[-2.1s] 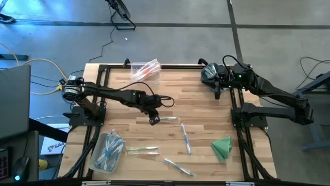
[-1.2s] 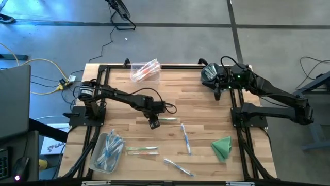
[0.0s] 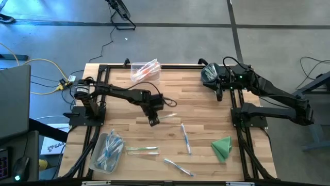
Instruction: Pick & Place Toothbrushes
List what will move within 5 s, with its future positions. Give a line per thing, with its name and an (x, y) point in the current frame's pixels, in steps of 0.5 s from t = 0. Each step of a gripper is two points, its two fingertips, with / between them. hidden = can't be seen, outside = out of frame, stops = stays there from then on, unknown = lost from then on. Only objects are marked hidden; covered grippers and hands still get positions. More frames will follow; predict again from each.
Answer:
green wrapped toothbrush: (163, 117) (171, 105) (180, 93) (182, 87) (185, 81) stops
robot's left gripper: (156, 120)/(156, 120) (161, 111)/(161, 111) (174, 99)/(174, 99) (179, 89)/(179, 89) stops
robot's right gripper: (203, 84)/(203, 84) (209, 83)/(209, 83) (209, 82)/(209, 82) (209, 78)/(209, 78) (203, 80)/(203, 80) (203, 81)/(203, 78) (194, 88)/(194, 83) (184, 86)/(184, 82) (180, 84)/(180, 81) stops

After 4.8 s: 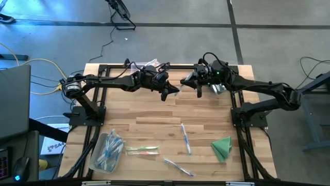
green wrapped toothbrush: (185, 82) (185, 82) (185, 82) (185, 82) (194, 80) (204, 78) (212, 77) (214, 77) (213, 79) stops
robot's left gripper: (179, 90)/(179, 90) (179, 89)/(179, 90) (178, 86)/(180, 89) (178, 84)/(180, 88) (171, 82)/(173, 86) (158, 81)/(160, 85) stops
robot's right gripper: (180, 82)/(180, 82) (180, 82)/(180, 82) (180, 82)/(180, 82) (180, 81)/(180, 81) (189, 80)/(189, 79) (206, 70)/(207, 70) (212, 74)/(212, 74) (216, 72)/(216, 71) (213, 76)/(214, 76) (213, 78)/(213, 78) (212, 79)/(213, 78)

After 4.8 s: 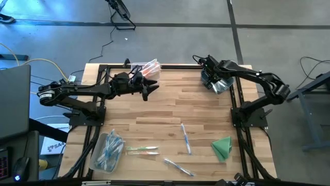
robot's left gripper: (157, 82)/(159, 86) (157, 82)/(159, 86) (157, 82)/(159, 86) (157, 82)/(159, 86) (157, 83)/(159, 86) (157, 83)/(159, 85) (157, 83)/(159, 85) (158, 87)/(160, 89) (160, 95)/(161, 97) (159, 93)/(161, 95) (159, 98)/(160, 100)
robot's right gripper: (212, 79)/(213, 78) (212, 79)/(214, 78) (213, 76)/(216, 73) (205, 80)/(205, 79) (194, 83)/(194, 83) (191, 89)/(191, 89) (190, 91)/(190, 91) (191, 96)/(191, 96) (190, 101)/(190, 101) (188, 103)/(188, 103) (187, 107)/(187, 107)

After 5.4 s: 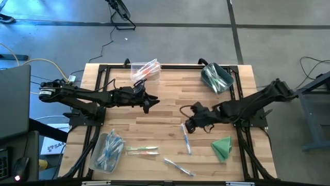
blue wrapped toothbrush: (186, 139) (186, 139) (186, 139) (186, 139) (186, 140) (187, 140) (188, 136) (192, 127) (195, 106) (198, 94) (181, 97)
robot's left gripper: (158, 98)/(160, 101) (158, 98)/(160, 101) (158, 99)/(160, 102) (157, 99)/(159, 102) (157, 99)/(159, 102) (157, 99)/(159, 102) (157, 99)/(159, 102) (157, 99)/(159, 102) (158, 99)/(159, 102) (160, 95)/(161, 97) (161, 90)/(160, 95)
robot's right gripper: (186, 121)/(186, 121) (191, 134)/(191, 134) (186, 140)/(190, 139) (185, 137)/(189, 136) (183, 142)/(187, 141) (187, 140)/(191, 139) (190, 134)/(191, 134) (192, 127)/(192, 127) (194, 108)/(194, 108) (200, 95)/(200, 95) (184, 99)/(184, 98)

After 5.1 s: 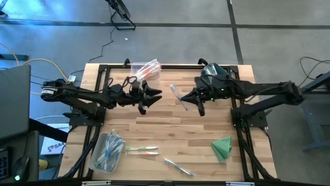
blue wrapped toothbrush: (179, 97) (174, 98) (175, 99) (176, 98) (176, 97) (172, 101) (157, 114) (137, 132) (117, 147) (109, 151) (107, 152)
robot's left gripper: (162, 92)/(162, 97) (173, 92)/(173, 97) (175, 91)/(175, 96) (175, 92)/(175, 94) (175, 93)/(175, 93) (175, 94)/(175, 94) (162, 100)/(162, 100) (142, 126)/(142, 126) (118, 136)/(119, 136) (111, 140)/(111, 140) (109, 135)/(109, 135)
robot's right gripper: (182, 99)/(182, 99) (177, 99)/(177, 99) (177, 100)/(177, 100) (177, 100)/(177, 100) (178, 100)/(177, 100) (184, 107)/(182, 101) (197, 91)/(197, 85) (193, 88)/(194, 83) (188, 91)/(189, 86) stops

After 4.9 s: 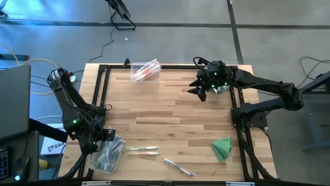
robot's left gripper: (110, 137)/(110, 137) (105, 133)/(106, 133) (106, 136)/(107, 136) (107, 138)/(108, 139) (107, 137)/(108, 138) (105, 139)/(108, 140) (106, 140)/(109, 141) (118, 136)/(120, 137) (126, 131)/(127, 131) (139, 127)/(140, 129) (141, 125)/(143, 127)

